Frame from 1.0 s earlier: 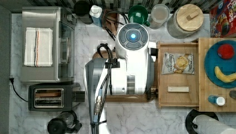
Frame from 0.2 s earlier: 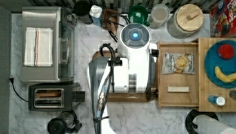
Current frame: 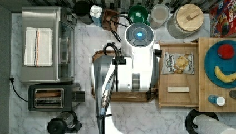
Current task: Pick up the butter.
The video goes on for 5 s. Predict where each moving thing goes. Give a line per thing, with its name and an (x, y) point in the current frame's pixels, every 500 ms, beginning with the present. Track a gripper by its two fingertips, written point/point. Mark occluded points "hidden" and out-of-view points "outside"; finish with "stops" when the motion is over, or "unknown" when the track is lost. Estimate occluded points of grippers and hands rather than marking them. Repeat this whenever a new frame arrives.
gripper: (132, 63)/(130, 60) (147, 62)/(144, 60) (167, 64)/(165, 61) (181, 68)/(180, 65) (184, 80)/(181, 72) (192, 89)/(187, 73) (191, 93)/(187, 77) (185, 93)/(183, 77) (184, 94)/(183, 79) (181, 97)/(181, 82) (181, 91)/(181, 85)

